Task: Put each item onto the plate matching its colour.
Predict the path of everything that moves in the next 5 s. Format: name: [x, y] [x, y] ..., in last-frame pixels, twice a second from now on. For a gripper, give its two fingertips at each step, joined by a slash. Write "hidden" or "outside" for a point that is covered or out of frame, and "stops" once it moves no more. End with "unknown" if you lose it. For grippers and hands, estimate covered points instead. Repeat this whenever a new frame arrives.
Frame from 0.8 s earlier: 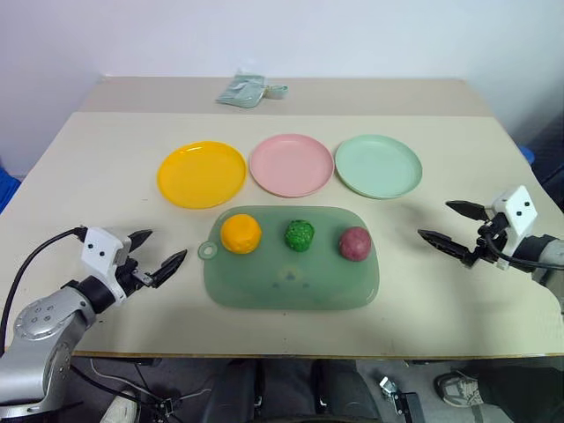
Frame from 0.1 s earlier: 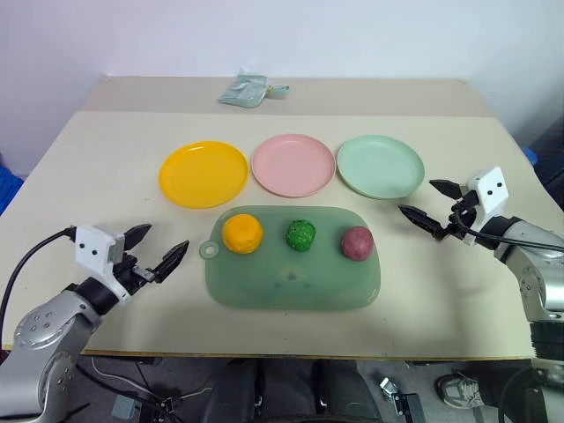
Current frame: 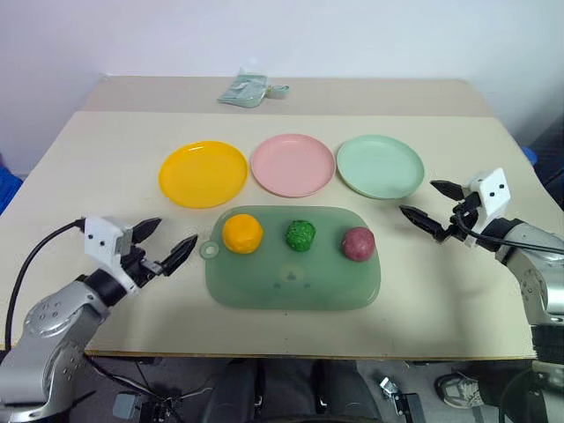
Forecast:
yellow-orange fruit: [241, 234] [241, 234] [238, 218] [207, 188] [181, 177] [177, 180] stops
bumpy green vegetable: [300, 235] [300, 235] [300, 235] [300, 235] [300, 235] [300, 226] [298, 211] [365, 172] [370, 177] stops
round reddish-pink fruit: [359, 243] [359, 243] [359, 243] [359, 243] [359, 243] [359, 243] [359, 243] [359, 243] [370, 246] [368, 245] [292, 164]
left gripper: [162, 219]/[198, 234] [218, 212]/[248, 235] [222, 207]/[249, 225] [195, 184]/[225, 189] [175, 177]/[209, 189] [193, 200]/[224, 227] [223, 231]/[247, 265] [240, 234]/[265, 270] [246, 233]/[269, 270] [244, 234]/[267, 271] [196, 218]/[229, 244]
right gripper: [430, 182]/[399, 206] [393, 197]/[371, 234] [382, 204]/[360, 241] [375, 197]/[353, 233] [344, 197]/[323, 236] [317, 201]/[300, 233] [304, 198]/[292, 218] [367, 157]/[345, 165] [375, 209]/[357, 238] [367, 227]/[352, 254] [298, 153]/[280, 165]

